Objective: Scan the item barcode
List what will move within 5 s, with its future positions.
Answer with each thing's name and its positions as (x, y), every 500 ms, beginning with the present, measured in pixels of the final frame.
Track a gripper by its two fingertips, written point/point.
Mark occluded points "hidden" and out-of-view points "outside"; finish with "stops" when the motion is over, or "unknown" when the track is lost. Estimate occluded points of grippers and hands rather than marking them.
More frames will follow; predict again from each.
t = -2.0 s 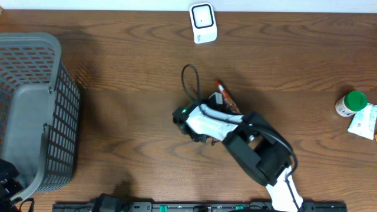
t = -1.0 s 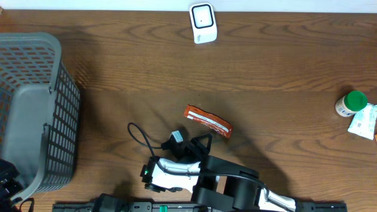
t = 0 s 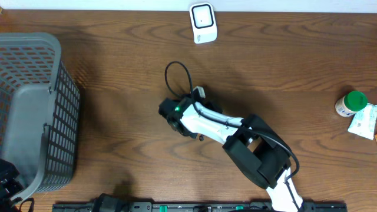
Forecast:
robot's right gripper: (221, 112)/(221, 112) (223, 120)/(223, 120) (219, 114)/(219, 114) (203, 133)/(203, 133) (207, 130)/(207, 130) (209, 135)/(209, 135) (206, 135)/(206, 135) (211, 127)/(211, 127) (213, 135)/(213, 135) (226, 133)/(226, 133) (219, 149)/(219, 149)

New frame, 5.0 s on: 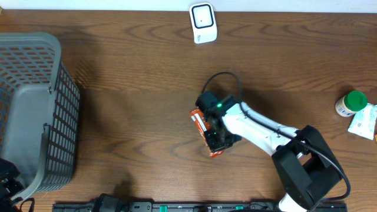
orange snack bar: (206, 132) (200, 134) (200, 135) (201, 135) (202, 136) (202, 136) (204, 137) (199, 128) (193, 120) stops
robot's right gripper: (219, 149)/(219, 149) (176, 144)/(180, 143) (181, 123)/(194, 121) (191, 109)/(213, 128) (206, 114)/(218, 136) (205, 109)/(215, 129) (212, 126)/(214, 129) (210, 126)/(210, 126) (198, 106)/(199, 106) (193, 101)/(208, 112) (191, 106)/(204, 116)

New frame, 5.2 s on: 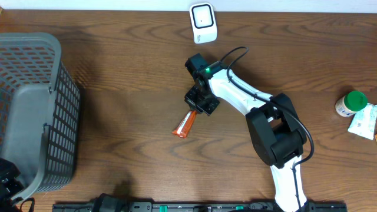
orange snack bar: (188, 117) (189, 100) (181, 57) (174, 21) (190, 28) (186, 9) (195, 5) (200, 6) (199, 21) (216, 22) (214, 28)
robot's left gripper: outside outside outside outside outside outside/(23, 136) (7, 178)/(46, 156) (8, 181)/(47, 159) stops
robot's right gripper: (195, 111)/(195, 112) (191, 89)/(191, 89) (175, 44)/(175, 44) (174, 15)/(174, 15) (189, 25)/(189, 25) (185, 6)/(185, 6) outside (198, 7)/(198, 7) (196, 29)/(196, 29) (211, 31)/(211, 31) (214, 22)/(214, 22)

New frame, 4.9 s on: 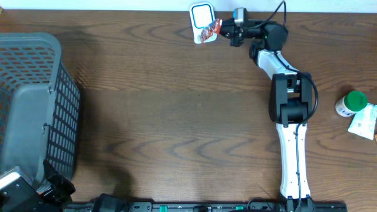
orange snack bar: (210, 31) (231, 20) (292, 9) (354, 12) hidden hidden hidden hidden hidden hidden hidden
robot's right gripper: (211, 27)/(211, 27) (238, 6)/(238, 6) outside outside outside outside outside (340, 91)/outside (324, 197)/outside outside outside

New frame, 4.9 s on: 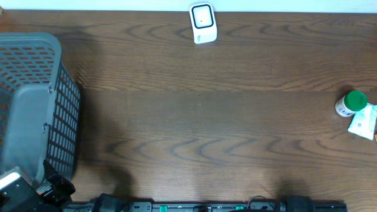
robot's left gripper: (8, 182)/(47, 160) (8, 182)/(47, 160) (8, 182)/(47, 160) (8, 182)/(47, 160) (8, 182)/(47, 160) (8, 182)/(47, 160) (27, 170)/(61, 151) (74, 139)/(90, 121) (79, 116)/(105, 108) (93, 121)/(120, 117) (95, 121)/(122, 117)
robot's right gripper: outside (316, 169)/outside (286, 117)/(331, 110) (270, 117)/(307, 110) (264, 124)/(297, 115) stops

